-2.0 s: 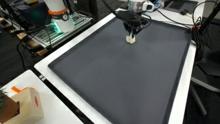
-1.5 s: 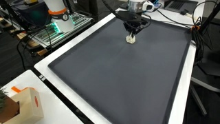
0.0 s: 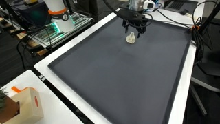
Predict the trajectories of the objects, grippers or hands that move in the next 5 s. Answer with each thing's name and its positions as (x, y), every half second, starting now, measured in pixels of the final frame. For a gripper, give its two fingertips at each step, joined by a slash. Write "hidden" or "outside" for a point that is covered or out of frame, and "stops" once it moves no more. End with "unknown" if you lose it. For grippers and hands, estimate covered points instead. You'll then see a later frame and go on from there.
gripper: (138, 37)/(127, 33) (141, 25)/(129, 22) (144, 16)/(133, 11) (135, 22)/(130, 12) (126, 29)/(127, 17) (122, 35)/(127, 22) (117, 40)/(125, 28) (116, 42)/(125, 32) (117, 43)/(127, 34) (119, 43)/(130, 35) (121, 45)/(133, 38)

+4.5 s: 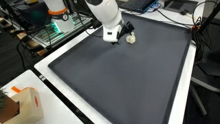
gripper: (118, 43)/(130, 35) (121, 45)/(133, 38) (127, 45)/(137, 38) (135, 42)/(141, 37) (143, 37)/(144, 33) (149, 33)/(147, 30) (147, 32)/(143, 30) (142, 30)/(138, 29) (138, 31)/(135, 30) (137, 31)/(134, 30) (136, 30)/(134, 29)

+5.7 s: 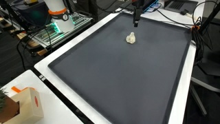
gripper: (136, 27)/(135, 24) (136, 24)/(137, 19) (135, 21)/(140, 15) (134, 19)/(141, 13) (131, 21)/(140, 16) (127, 31)/(136, 27) (125, 36)/(134, 31) (126, 38)/(133, 34) (129, 38)/(131, 37) (129, 38)/(131, 37) (127, 39)/(134, 35)

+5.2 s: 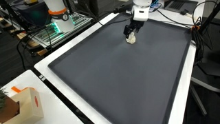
gripper: (127, 38)/(136, 33) (128, 36)/(140, 30) (120, 40)/(134, 37) (119, 39)/(132, 40) (118, 40)/(130, 42) (116, 40)/(128, 44) (119, 40)/(131, 44) (121, 41)/(134, 42) (124, 41)/(137, 41) (132, 41)/(143, 39) (138, 39)/(145, 35)

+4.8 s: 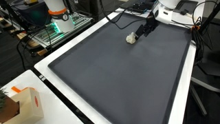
gripper: (136, 40)/(144, 37) (142, 37)/(145, 34) (150, 35)/(148, 33) (149, 36)/(146, 34) (145, 34)/(141, 32) (141, 32)/(136, 30) (138, 31)/(133, 28) (138, 29)/(131, 26) (137, 27)/(130, 23) (137, 25)/(132, 18) (138, 21)/(136, 13)

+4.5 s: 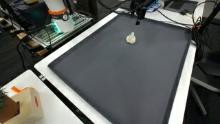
gripper: (137, 24)/(132, 18) (138, 21)/(136, 12) (136, 18)/(139, 9) (132, 16)/(141, 8) (132, 15)/(141, 8) (125, 29)/(134, 23) (127, 36)/(135, 31) (126, 38)/(135, 34) (127, 40)/(135, 35) (128, 41)/(133, 38) (131, 40)/(132, 39)

